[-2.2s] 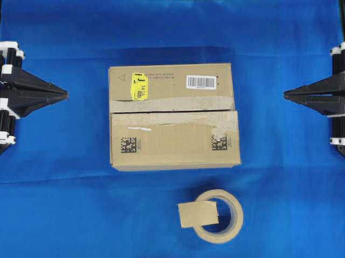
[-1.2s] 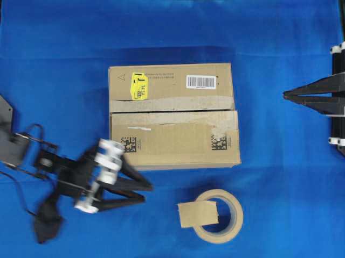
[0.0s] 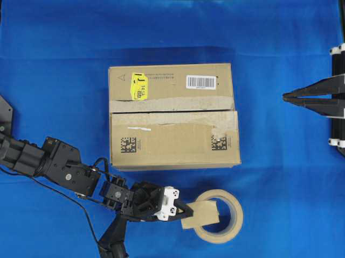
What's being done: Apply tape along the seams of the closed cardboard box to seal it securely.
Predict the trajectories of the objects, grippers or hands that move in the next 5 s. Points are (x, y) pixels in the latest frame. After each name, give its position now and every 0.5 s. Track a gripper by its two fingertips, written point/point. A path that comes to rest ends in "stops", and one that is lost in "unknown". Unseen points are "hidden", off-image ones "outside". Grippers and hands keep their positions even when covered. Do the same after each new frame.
piece of tan tape: (200, 214) (199, 180) (199, 145) (196, 123) (189, 119) (182, 114) (178, 112) (177, 111) stops
robot's left gripper: (195, 222)/(184, 222) (190, 220)/(189, 220) (186, 171)/(185, 172) (188, 127)/(187, 128) (175, 125)/(173, 126) (169, 121)/(168, 121) (168, 123)/(167, 124) (165, 121)/(163, 122) (165, 121)/(163, 122) (165, 121)/(163, 122) (167, 120)/(161, 122)
robot's right gripper: (293, 101)/(293, 96) (292, 102)/(291, 97) (287, 104)/(287, 98) (283, 105)/(283, 100) (276, 107)/(275, 102) (264, 109)/(264, 104) (227, 111)/(228, 84) (186, 114)/(189, 88) (177, 120)/(181, 98) (178, 117)/(180, 101) (180, 112)/(180, 108)

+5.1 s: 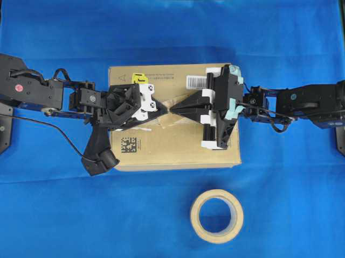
robot's left gripper: (170, 119)/(159, 123) (177, 116)/(157, 123) (169, 119)/(145, 125) (174, 114)/(156, 126) (174, 116)/(170, 126) (179, 117)/(178, 120) (181, 109)/(181, 112) (166, 111)/(165, 114) (153, 111)/(152, 114) (171, 125)/(171, 128) (169, 127)/(168, 130)
robot's right gripper: (180, 113)/(180, 109) (180, 113)/(181, 109) (181, 114)/(182, 110) (181, 114)/(182, 110) (183, 112)/(183, 108) (182, 107)/(183, 103) (178, 107)/(179, 103) (184, 109)/(185, 105) (195, 109)/(196, 105) (178, 110)/(179, 106) (177, 118)/(177, 114)

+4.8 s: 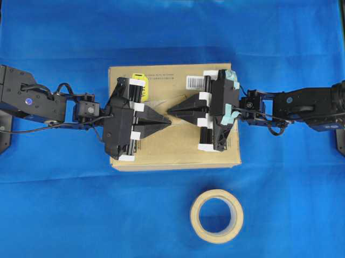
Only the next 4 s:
robot's left gripper: (172, 127)/(171, 130) (158, 128)/(158, 131) (151, 129)/(151, 132) (129, 122)/(129, 125) (90, 115)/(89, 118) (66, 117)/(66, 120) stops
robot's right gripper: (177, 117)/(177, 113) (181, 125)/(182, 121) (198, 128)/(198, 124) (225, 122)/(225, 117) (282, 117)/(281, 112) (294, 115)/(293, 111) stops

